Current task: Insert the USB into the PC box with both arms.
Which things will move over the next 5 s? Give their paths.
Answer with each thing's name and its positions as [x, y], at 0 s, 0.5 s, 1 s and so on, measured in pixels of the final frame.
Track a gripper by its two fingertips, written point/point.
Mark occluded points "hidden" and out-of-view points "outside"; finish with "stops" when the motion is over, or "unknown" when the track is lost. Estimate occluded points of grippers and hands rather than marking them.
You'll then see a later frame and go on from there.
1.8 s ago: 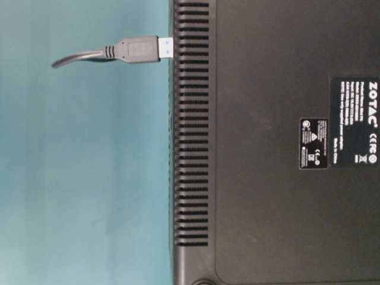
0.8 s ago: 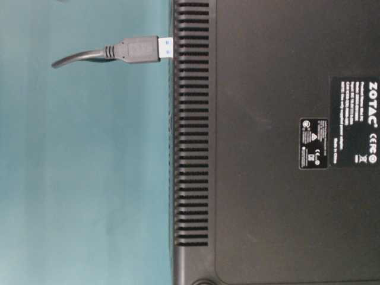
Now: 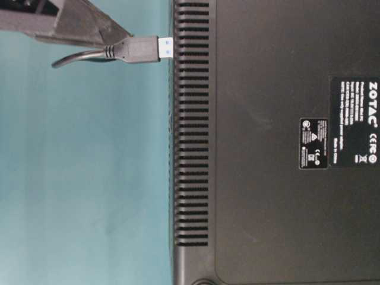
black USB cable plug: [140, 49] [140, 49] [140, 49] [140, 49] [118, 64] [101, 102] [127, 126] [134, 122] [136, 122] [140, 123] [141, 123]
black robot gripper: [110, 31]/[131, 39] [131, 46]/[136, 43] [134, 48]/[137, 46] [141, 49]/[139, 48] [119, 63]/[117, 62] [100, 102]/[98, 100] [128, 126]/[126, 124] [135, 121]/[133, 120] [137, 121]/[135, 120] [144, 122]/[142, 121] [146, 122]/[144, 121]

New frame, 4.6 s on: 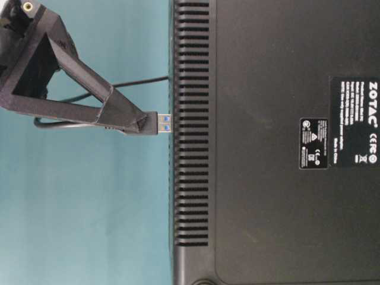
black robot gripper: [145, 122]/[144, 121] [146, 122]/[144, 121] [152, 128]/[150, 125] [153, 126]/[153, 123] [154, 124]/[156, 121] [150, 125]/[153, 121] [123, 136]/[127, 130] [113, 141]/[117, 135] stops

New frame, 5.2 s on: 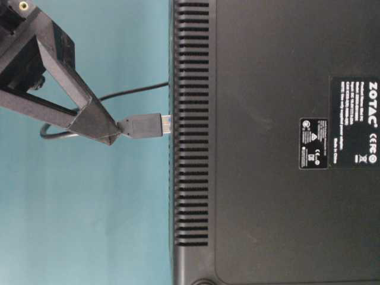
black robot gripper: [115, 140]/[120, 134] [119, 140]/[124, 135] [124, 139]/[129, 134] [133, 137]/[138, 132] [136, 137]/[141, 132] [138, 138]/[144, 133] [140, 136]/[145, 131] [142, 134]/[147, 129] [145, 131]/[149, 126] [145, 128]/[150, 123] [94, 137]/[104, 131]

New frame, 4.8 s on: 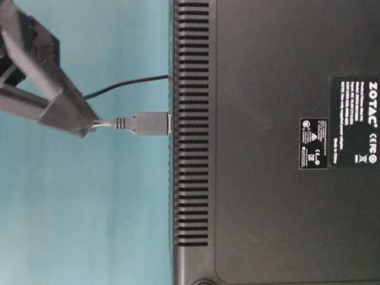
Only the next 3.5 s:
black robot gripper: [87, 131]/[97, 125] [104, 145]/[113, 140] [103, 142]/[113, 137] [103, 139]/[113, 134] [103, 136]/[112, 132] [78, 113]/[97, 113] [69, 66]/[84, 66] outside

